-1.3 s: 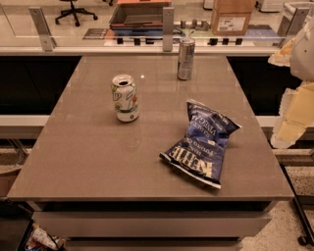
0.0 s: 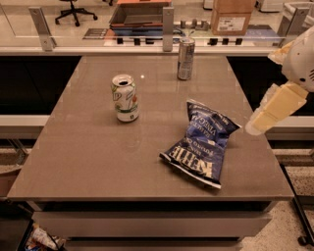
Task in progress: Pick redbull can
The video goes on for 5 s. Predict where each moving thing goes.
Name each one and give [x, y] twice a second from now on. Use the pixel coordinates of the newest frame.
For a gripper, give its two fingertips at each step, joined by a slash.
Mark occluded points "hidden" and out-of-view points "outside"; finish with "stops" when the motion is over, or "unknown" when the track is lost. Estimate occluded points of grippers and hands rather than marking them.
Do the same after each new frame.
robot gripper with yellow fingers: [253, 130]/[254, 120] [241, 117]/[243, 108] [230, 103]/[233, 95] [222, 94]/[226, 87] [219, 86]/[223, 79] [203, 67]/[208, 60] [192, 59]/[197, 52] [182, 56]/[187, 49] [175, 55]/[181, 49] [176, 54]/[182, 48] [178, 54]/[182, 48]

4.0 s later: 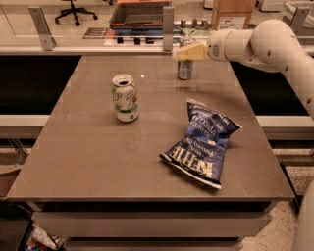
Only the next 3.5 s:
slim silver Red Bull can: [186, 59] [187, 58] [187, 58] [187, 57] [185, 57] [186, 54] [189, 44] [194, 31]
robot gripper with yellow fingers: [175, 55]/[181, 49] [176, 54]/[182, 48] [178, 54]/[182, 48] [178, 53]/[182, 48] [177, 52]/[181, 48] [177, 49]/[181, 44] [180, 39]/[184, 34] [185, 26]/[188, 21]

